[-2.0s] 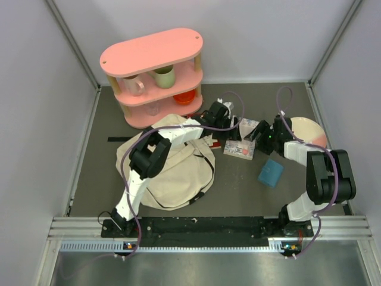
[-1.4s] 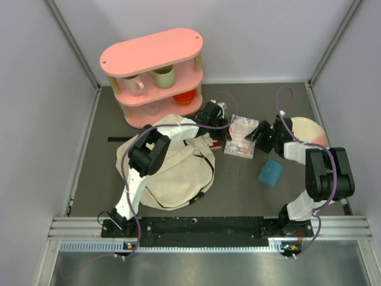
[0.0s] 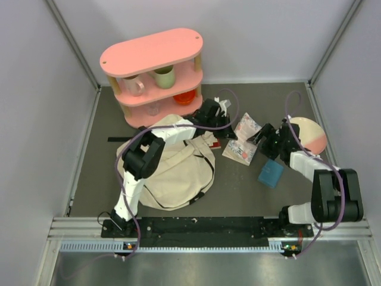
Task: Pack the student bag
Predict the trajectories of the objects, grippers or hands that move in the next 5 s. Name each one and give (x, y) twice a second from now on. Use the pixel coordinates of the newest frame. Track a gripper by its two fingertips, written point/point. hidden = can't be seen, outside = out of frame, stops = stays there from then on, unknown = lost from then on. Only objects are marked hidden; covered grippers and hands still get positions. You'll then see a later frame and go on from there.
floral paperback book: (243, 139) (230, 127) (216, 138) (205, 162) (204, 164) (207, 164) (211, 162) (217, 158) (216, 157) (213, 157) (203, 153)
robot's left gripper: (236, 138)/(236, 138) (230, 122)/(230, 122) (198, 151)/(198, 151) (193, 162)/(195, 162) (185, 167)/(191, 167) (191, 172)/(196, 173) (196, 174)/(202, 174) (190, 152)/(204, 154) (197, 146)/(209, 147) (205, 140)/(211, 144) (206, 143)/(207, 144)
robot's right gripper: (249, 140)/(260, 150) (259, 130)/(271, 140) (239, 140)/(248, 147) (224, 155)/(232, 164) (210, 158)/(217, 167) (211, 158)/(214, 162) (213, 158)/(215, 159) (221, 153)/(222, 154) (218, 153)/(219, 154) (215, 152)/(215, 152) (214, 150)/(216, 150)

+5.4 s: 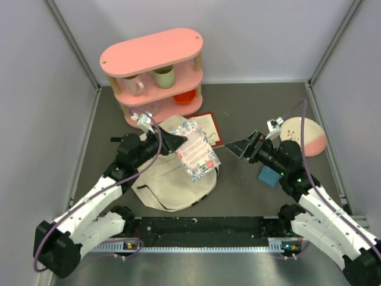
floral paperback book: (195, 150) (194, 143) (198, 138) (199, 138) (204, 139) (231, 144) (257, 148) (256, 150) (256, 151) (253, 153) (246, 159)
robot's left gripper: (184, 138)/(186, 138) (180, 135)/(181, 133) (183, 129)/(184, 128) (187, 131)/(188, 129) (187, 133)/(189, 129) (181, 149)/(198, 152) (198, 180)/(211, 196) (197, 182)/(207, 194) (201, 186)/(202, 187) (200, 179)/(200, 179) (189, 154)/(189, 154)
robot's right gripper: (225, 144)/(234, 148) (222, 153)/(228, 158) (217, 149)/(222, 154) (206, 145)/(208, 148) (208, 146)/(209, 147) (238, 150)/(240, 151) (259, 155)/(261, 157) (258, 156)/(261, 158) (257, 157)/(260, 159) (256, 158)/(259, 159) (251, 164)/(254, 165)

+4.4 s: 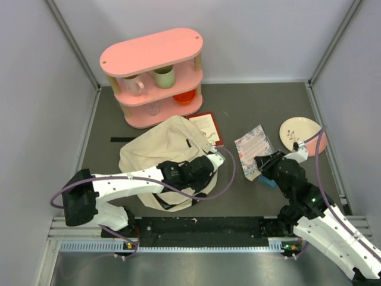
floral paperback book: (255, 152) (249, 156) (234, 164) (220, 172) (206, 178) (197, 179) (192, 168) (181, 167) (174, 162) (174, 164) hidden
robot's left gripper: (201, 180)/(201, 180) (193, 163)/(193, 163) (188, 135)/(188, 135) (187, 135)/(187, 135) (187, 137)/(187, 137) (186, 138)/(186, 138) (184, 139)/(184, 139) (184, 140)/(184, 140) (185, 143)/(185, 143) stops
robot's right gripper: (256, 158)/(259, 159) (252, 161)/(255, 163) (247, 167)/(250, 168) (228, 176)/(229, 175) (217, 180)/(218, 180) (206, 181)/(207, 181) (198, 168)/(200, 169) (188, 171)/(191, 172) (178, 160)/(180, 161) (181, 167)/(190, 170) (185, 169)/(186, 170)

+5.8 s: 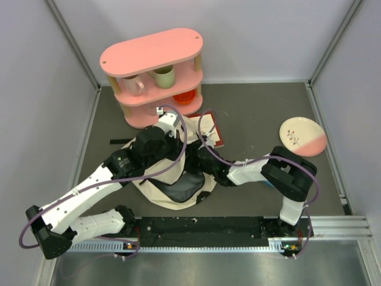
cream backpack: (170, 163) (171, 163) (171, 163) (171, 163) (169, 165) (167, 166) (165, 166) stops
robot's left gripper: (185, 145)/(185, 145) (185, 145)/(185, 145) (194, 148)/(201, 153) (189, 141)/(207, 153) (169, 137)/(191, 141) (169, 136)/(189, 138) (194, 118)/(213, 119) (193, 116)/(212, 116) (185, 123)/(203, 122) (197, 126)/(212, 126) (190, 124)/(208, 126)
robot's right gripper: (173, 161)/(177, 164) (182, 161)/(193, 164) (224, 158)/(236, 164) (231, 154)/(246, 162) (196, 161)/(205, 165) (199, 160)/(214, 161) (230, 150)/(246, 155) (231, 155)/(246, 161) (229, 160)/(245, 166) (231, 160)/(246, 166) (238, 155)/(254, 162)

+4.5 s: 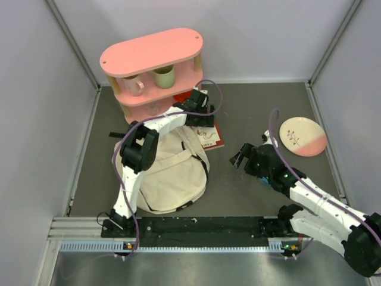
red-bordered cream book: (205, 131) (205, 131) (208, 132) (221, 140) (232, 146) (233, 145) (231, 145) stops
robot's left gripper: (197, 126)/(213, 126) (190, 124)/(208, 125) (189, 126)/(206, 127) (202, 131)/(217, 133) (211, 145)/(225, 147) (212, 148)/(226, 149) (217, 153)/(229, 152) (217, 152)/(223, 152) (215, 151)/(224, 150) stops
robot's right gripper: (231, 160)/(246, 166) (238, 155)/(254, 162) (236, 157)/(252, 165) (240, 153)/(255, 162) (238, 149)/(251, 156) (240, 139)/(252, 145) (236, 142)/(244, 148) (237, 144)/(244, 150) (236, 146)/(243, 152) stops

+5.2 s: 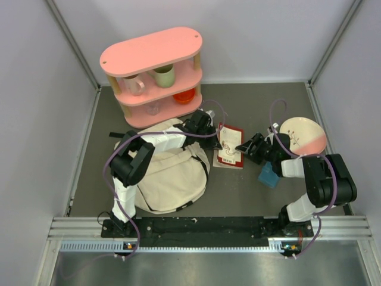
red-bordered cream book: (229, 147) (231, 148) (237, 142) (242, 145) (245, 149) (250, 154) (255, 158) (260, 159) (259, 160) (249, 162) (242, 164)
robot's left gripper: (221, 149)/(222, 148) (223, 149)/(223, 149) (228, 142)/(228, 142) (229, 147)/(229, 147) (230, 147)/(231, 148) (222, 161)/(230, 162) (213, 151)/(227, 153) (207, 146)/(224, 149) (206, 147)/(222, 150) (208, 146)/(222, 151) (224, 149)/(234, 156)
robot's right gripper: (236, 148)/(243, 154) (237, 149)/(247, 157) (239, 145)/(248, 152) (240, 148)/(242, 149) (245, 151)/(246, 151) (249, 156)/(250, 156) (253, 162)/(254, 162) (259, 161)/(260, 162) (259, 162)/(260, 162) (249, 163)/(250, 163) (241, 168)/(242, 168)

